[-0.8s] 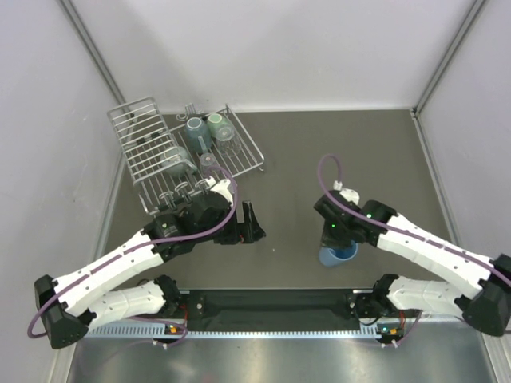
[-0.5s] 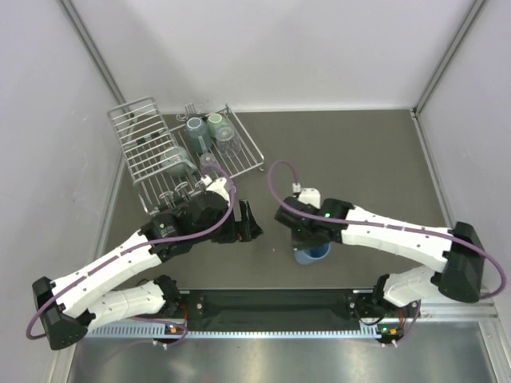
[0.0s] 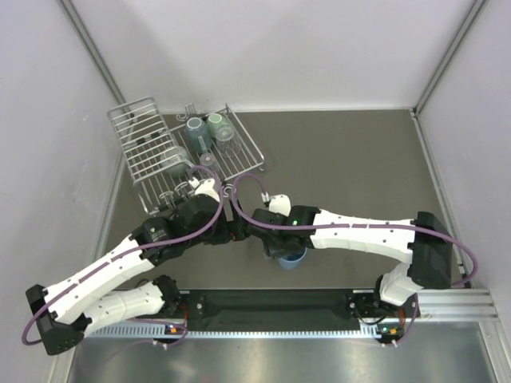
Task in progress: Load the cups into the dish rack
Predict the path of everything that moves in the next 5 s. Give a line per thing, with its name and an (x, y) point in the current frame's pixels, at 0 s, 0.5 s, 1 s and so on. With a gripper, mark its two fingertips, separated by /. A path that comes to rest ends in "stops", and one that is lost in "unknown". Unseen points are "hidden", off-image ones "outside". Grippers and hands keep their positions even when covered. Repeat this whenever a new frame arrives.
blue plastic cup: (291, 249) (291, 249) (291, 249) (290, 249) (284, 240) (255, 202) (242, 188) (235, 181) (234, 153) stops
robot's left gripper: (228, 233)/(253, 229) (235, 235)/(257, 233) (255, 246)/(275, 246) (268, 250)/(281, 250) (274, 244)/(275, 244) (239, 204)/(239, 204) (229, 191)/(229, 191) (211, 192)/(229, 191) (174, 208)/(198, 198) (167, 209)/(191, 199) (163, 208)/(189, 200)
robot's right gripper: (271, 253)/(286, 250) (273, 234)/(300, 231) (323, 217)/(350, 222) (320, 226)/(348, 231) (308, 229)/(335, 232) (284, 201)/(304, 207) (253, 170)/(261, 184) (244, 165)/(248, 174) (238, 127)/(255, 129) (227, 136)/(246, 133) (225, 139)/(243, 134)

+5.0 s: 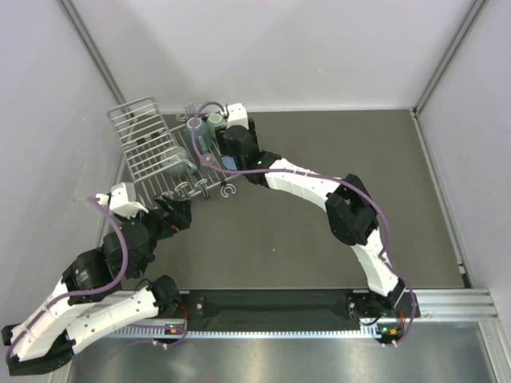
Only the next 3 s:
robot's left gripper: (163, 208)/(189, 200) (161, 208)/(186, 199) (160, 208)/(186, 199) (162, 211)/(187, 202) (171, 222)/(193, 211) (198, 233)/(219, 225) (228, 232)/(249, 226)
robot's right gripper: (225, 140)/(242, 135) (225, 141)/(243, 136) (223, 142)/(240, 137) (220, 146)/(239, 139) (227, 153)/(252, 144) (267, 174)/(297, 170) (309, 210)/(336, 214)

